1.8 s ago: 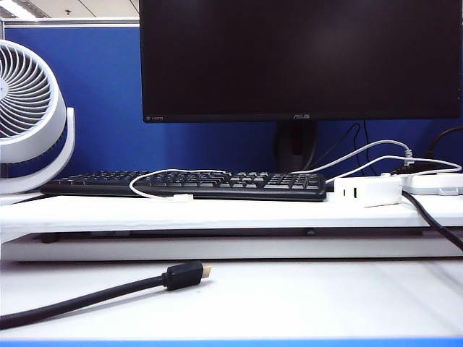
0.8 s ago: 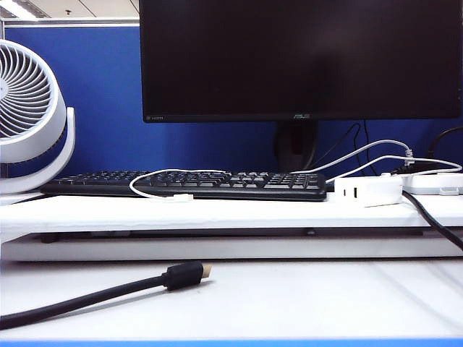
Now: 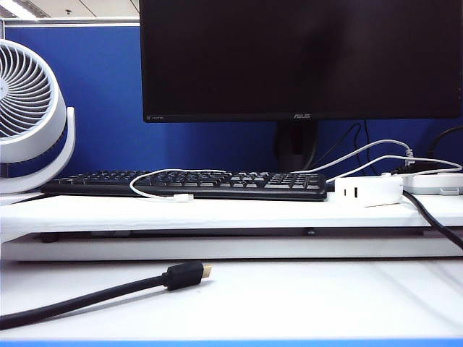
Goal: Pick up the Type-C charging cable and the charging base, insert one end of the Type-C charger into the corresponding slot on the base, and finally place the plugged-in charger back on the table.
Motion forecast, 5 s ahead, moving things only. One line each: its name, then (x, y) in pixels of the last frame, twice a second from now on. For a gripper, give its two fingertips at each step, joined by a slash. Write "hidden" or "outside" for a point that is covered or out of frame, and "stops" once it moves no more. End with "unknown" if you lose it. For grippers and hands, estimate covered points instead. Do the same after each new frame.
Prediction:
white charging base: (368, 191) (368, 191) (368, 191) (370, 190) (370, 192) (370, 192) (370, 192) (364, 168) (345, 99) (320, 16) hidden
robot's left gripper: outside outside outside outside outside outside outside outside outside (180, 91)/(182, 90) (177, 160)/(186, 171)
robot's right gripper: outside (360, 91)/(362, 80) (380, 187)/(356, 170) (379, 212)/(362, 200) (372, 211)/(355, 197) (367, 214)/(352, 201) (372, 214)/(354, 197) (374, 211)/(363, 201) (332, 105)/(337, 105) outside outside

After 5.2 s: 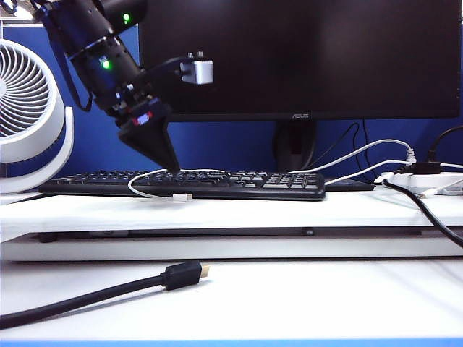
white Type-C cable: (279, 179) (279, 179) (279, 179) (279, 179) (279, 179) (279, 179) (277, 180) (277, 178) (278, 142) (278, 130) (272, 151)
robot's left gripper: (176, 163)/(184, 177) (187, 180)/(193, 192) (185, 191)/(189, 200) (191, 202)/(195, 211) (190, 201)/(194, 210) (186, 203)/(190, 211) (185, 207)/(186, 211) (188, 204)/(189, 205) (244, 45)/(246, 43) outside (206, 50)/(205, 49)

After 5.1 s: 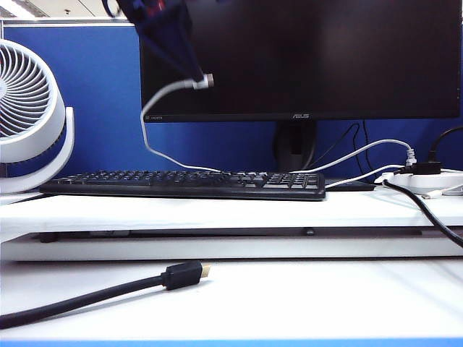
white Type-C cable: (271, 155) (283, 175) (285, 181) (285, 181) (285, 181) (285, 181) (285, 181) (285, 181) (285, 182) (281, 182) (290, 169)
robot's left gripper: (206, 88)/(205, 87) (222, 176)/(221, 174) (227, 167)/(241, 154) (224, 168)/(256, 149) (166, 178)/(202, 175) (140, 176)/(174, 174) (135, 194)/(168, 193) (137, 201)/(170, 201) (133, 205)/(150, 207) (147, 198)/(151, 199) (180, 161)/(183, 161)

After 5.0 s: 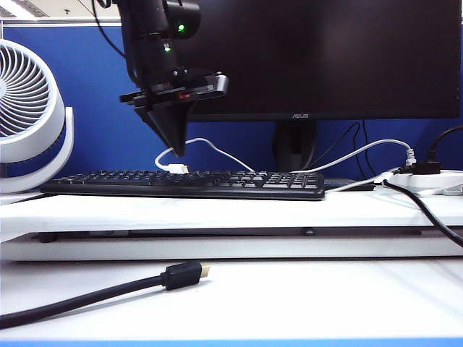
white Type-C cable: (291, 168) (307, 183) stops
robot's left gripper: (183, 161)/(185, 161) (197, 183)/(201, 185) (167, 183)/(212, 178) (178, 188)/(235, 172) (184, 204)/(234, 194) (208, 201)/(211, 201) (196, 176)/(198, 176) (223, 154)/(226, 153) (266, 150)/(293, 137) (238, 206)/(280, 191) (258, 205)/(293, 187)

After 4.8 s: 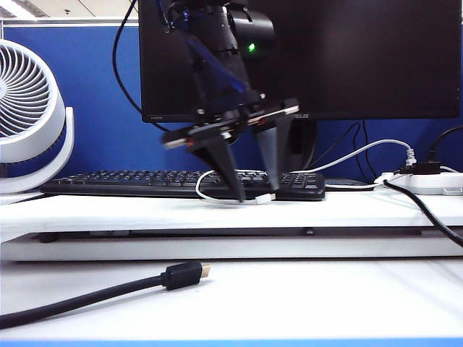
white Type-C cable: (310, 184) (310, 184) (310, 184) (310, 184) (312, 183) (309, 179) (301, 176) (298, 178) (303, 180) stops
robot's left gripper: (247, 209)/(285, 193) (253, 205)/(285, 188) (249, 208)/(276, 194) (246, 212)/(266, 203) (243, 209)/(245, 208) (231, 206)/(234, 205) (175, 185)/(178, 186) (183, 194)/(186, 195) (177, 195)/(195, 202) (170, 177)/(183, 180) (214, 169)/(231, 165)

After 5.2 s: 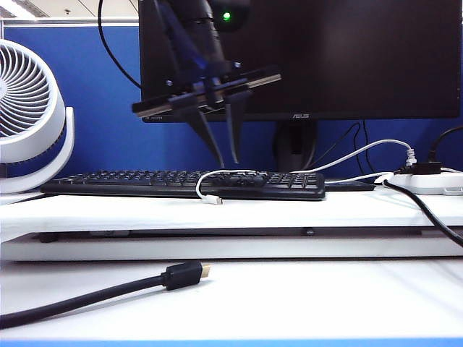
white Type-C cable: (306, 180) (306, 180) (306, 180) (306, 180) (307, 180) (314, 175) (337, 156) (415, 111) (455, 86) (460, 66) (454, 52)
robot's left gripper: (225, 172)/(242, 167) (211, 193)/(248, 180) (210, 202)/(243, 192) (208, 211)/(240, 200) (214, 209)/(231, 203) (231, 201)/(235, 200) (279, 116)/(282, 113) outside outside outside outside

